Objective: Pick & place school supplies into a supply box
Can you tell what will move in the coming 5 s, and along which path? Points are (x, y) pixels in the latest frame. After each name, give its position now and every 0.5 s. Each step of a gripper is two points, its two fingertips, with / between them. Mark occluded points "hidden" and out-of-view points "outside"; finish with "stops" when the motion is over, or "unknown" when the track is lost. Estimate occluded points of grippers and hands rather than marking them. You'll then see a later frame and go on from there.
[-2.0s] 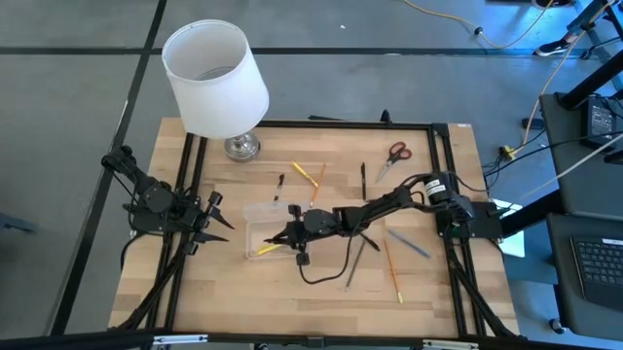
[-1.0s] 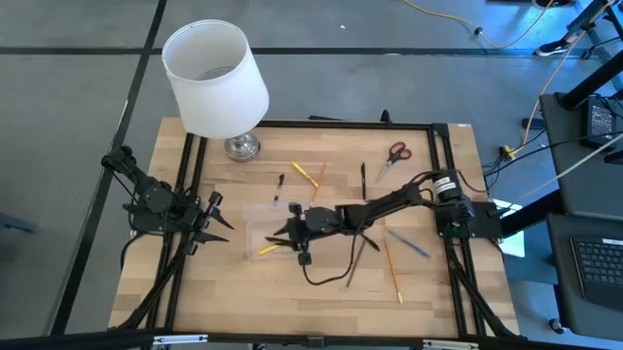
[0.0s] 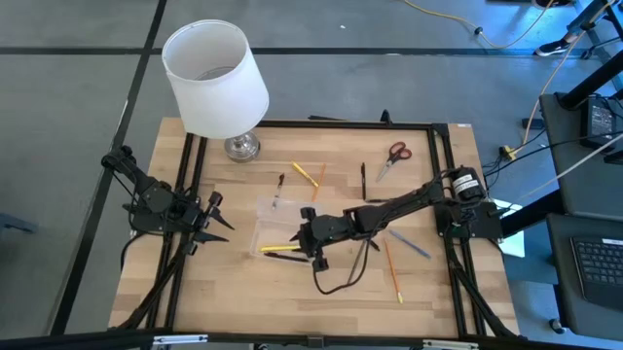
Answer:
robot's right gripper: (292, 250)/(290, 241) (293, 260)/(291, 251) (344, 267)/(343, 258) (382, 238)/(386, 230) (411, 253)/(414, 245) (418, 257)/(421, 251) (418, 261)/(421, 255) (422, 247)/(424, 240) (425, 247)/(427, 240) (420, 253)/(421, 246) (418, 252)/(419, 245)

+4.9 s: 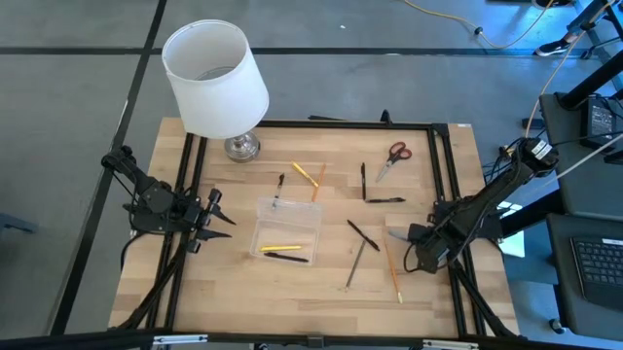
blue pen: (410, 242) (410, 242) (409, 243) (408, 243) (405, 245) (381, 241) (334, 242) (300, 246) (294, 245) stops
robot's right gripper: (418, 252)/(420, 245) (418, 251)/(419, 244) (419, 248)/(420, 245) (418, 248)/(419, 244) (415, 251)/(416, 247) (391, 249)/(392, 246) (337, 248)/(337, 243) (299, 256)/(299, 252) (298, 244)/(298, 240) (300, 246)/(301, 243) (301, 248)/(301, 244)

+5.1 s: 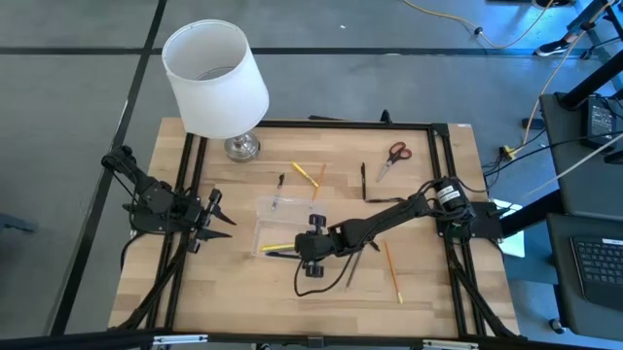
robot's right gripper: (301, 249)/(301, 243) (301, 250)/(301, 244) (325, 258)/(325, 252) (357, 248)/(357, 241) (385, 222)/(386, 216) (392, 202)/(394, 196) (376, 199)/(379, 186) (376, 205)/(378, 193) (374, 204)/(376, 192) (374, 206)/(376, 198) (375, 203)/(375, 201)

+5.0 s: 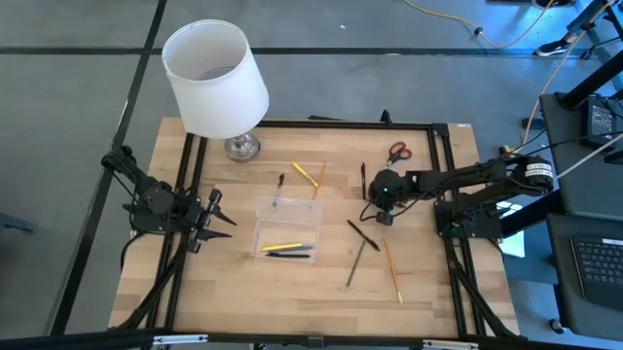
dark pen with red band: (386, 201) (382, 201) (354, 223) (323, 235) (299, 245) stops
robot's left gripper: (236, 226)/(232, 236) (236, 226)/(232, 236) (236, 226)/(232, 236) (236, 226)/(232, 236) (236, 226)/(232, 236) (236, 226)/(232, 237) (236, 226)/(232, 237) (236, 226)/(232, 237) (236, 226)/(232, 236) (236, 226)/(232, 236) (235, 193)/(234, 202)
robot's right gripper: (375, 203)/(375, 201) (367, 204)/(368, 202) (341, 226)/(341, 223) (312, 238)/(311, 235) (283, 247)/(283, 244) (280, 246)/(280, 243) (288, 246)/(288, 243) (289, 254)/(289, 250) (289, 253)/(289, 249) (309, 259)/(308, 254) (337, 247)/(337, 242)

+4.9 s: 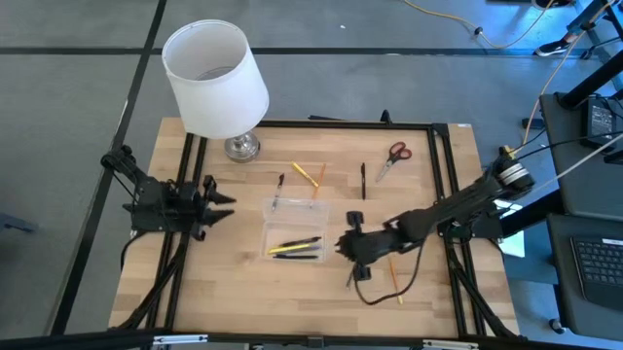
robot's left gripper: (236, 202)/(235, 211) (238, 176)/(241, 185) (252, 154)/(258, 161) (274, 148)/(278, 153) (282, 152)/(284, 153) (288, 161)/(289, 161) (289, 168)/(290, 169) (285, 169)/(293, 173) (284, 173)/(295, 178) (274, 174)/(285, 178) (275, 175)/(284, 178)

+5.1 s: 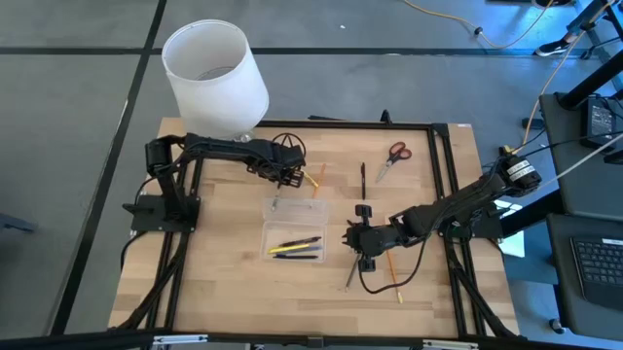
clear pen with black grip: (278, 192) (278, 192) (279, 191) (276, 187) (272, 184) (270, 181) (279, 199) (295, 234) (300, 242) stops
robot's left gripper: (275, 175)/(284, 178) (274, 183)/(282, 186) (277, 184)/(281, 186) (278, 185)/(279, 186) (277, 181)/(279, 182) (274, 170)/(275, 171) (289, 194)/(289, 196) (304, 238)/(305, 240) (302, 245)/(302, 247) stops

